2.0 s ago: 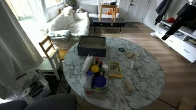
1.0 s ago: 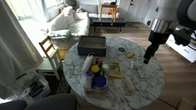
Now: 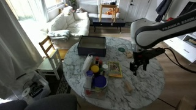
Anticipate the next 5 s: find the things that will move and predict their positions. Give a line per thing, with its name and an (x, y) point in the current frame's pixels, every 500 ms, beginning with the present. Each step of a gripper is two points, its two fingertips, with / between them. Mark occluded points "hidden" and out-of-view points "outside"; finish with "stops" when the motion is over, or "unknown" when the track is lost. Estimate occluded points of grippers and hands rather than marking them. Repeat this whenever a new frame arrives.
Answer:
wooden block: (129, 86) (129, 86) (129, 86) (129, 86) (129, 86) (129, 86) (129, 84) (131, 78) (129, 77) (128, 78) (124, 81)
gripper: (144, 70)/(136, 75) (138, 77)/(130, 80) (135, 79)/(127, 82) (133, 82)/(127, 84) (133, 83)/(126, 85) (130, 85)/(127, 86) (129, 84)/(127, 85) (131, 76)/(129, 77) (129, 75)/(128, 77) (128, 76)/(128, 78) (123, 78)/(122, 80)

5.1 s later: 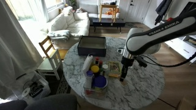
wooden block: (123, 81) (120, 79) (118, 79) (118, 79) (118, 79) (118, 79) (118, 80) (117, 81) stops
gripper: (122, 79)/(122, 81) (120, 77)/(120, 79) (118, 77)/(118, 79) (118, 77)/(118, 79) (117, 77)/(117, 79) (116, 78)/(116, 80) (118, 78)/(118, 81) (117, 79)/(116, 81) (117, 79)/(116, 81) (117, 76)/(116, 83) (119, 73)/(118, 80)

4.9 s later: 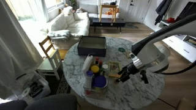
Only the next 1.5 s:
gripper: (118, 75)/(117, 82) (125, 75)/(124, 82) (129, 75)/(126, 79) (125, 65)/(118, 67)

